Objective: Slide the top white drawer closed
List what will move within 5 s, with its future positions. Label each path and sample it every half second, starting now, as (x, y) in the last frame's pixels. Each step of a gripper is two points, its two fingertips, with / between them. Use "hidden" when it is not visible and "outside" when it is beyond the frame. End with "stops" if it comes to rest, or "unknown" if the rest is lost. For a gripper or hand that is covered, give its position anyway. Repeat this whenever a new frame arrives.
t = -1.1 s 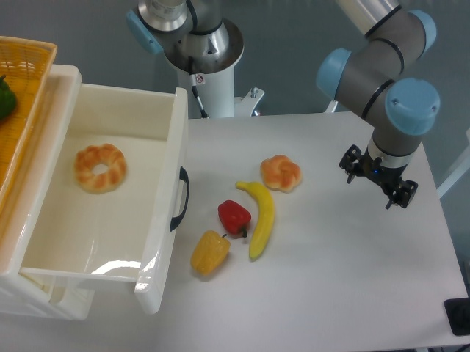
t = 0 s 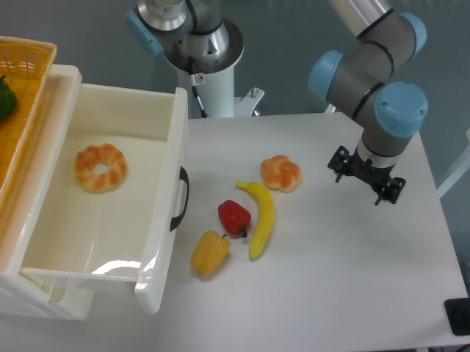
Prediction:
white drawer with black handle: (107, 194) (107, 194) (107, 194) (107, 194) (107, 194) (107, 194) (107, 194) (101, 193) (91, 192) (85, 191) (85, 191)
ring-shaped bread: (100, 168) (100, 168) (100, 168) (100, 168) (100, 168) (100, 168) (100, 168) (94, 167) (83, 167) (77, 166) (77, 166)
gripper: (375, 201)/(339, 180) (364, 195)/(329, 180) (306, 195)/(304, 195) (251, 214)/(251, 214) (225, 204)/(225, 204) (204, 194)/(204, 194) (196, 194)/(196, 194) (184, 192)/(184, 192) (173, 187)/(173, 187) (171, 187)/(171, 187) (181, 197)/(181, 197)

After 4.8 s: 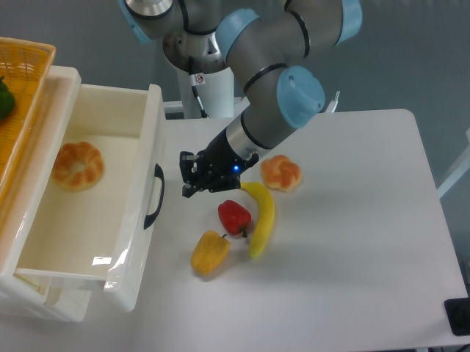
white drawer with black handle: (85, 191) (84, 191) (77, 191) (59, 189) (44, 189) (29, 189) (23, 191) stops
ring-shaped bread: (77, 166) (77, 166) (70, 165) (53, 163) (38, 163) hidden hidden hidden hidden hidden hidden
gripper: (187, 193)/(187, 193) (167, 199)/(167, 199) (154, 197)/(154, 197) (133, 195)/(133, 195) (117, 195)/(117, 195) (96, 190)/(96, 190) (86, 193)/(86, 193) (133, 206)/(114, 199) (237, 213)/(193, 204) (330, 206)/(287, 200) (376, 205)/(338, 186)

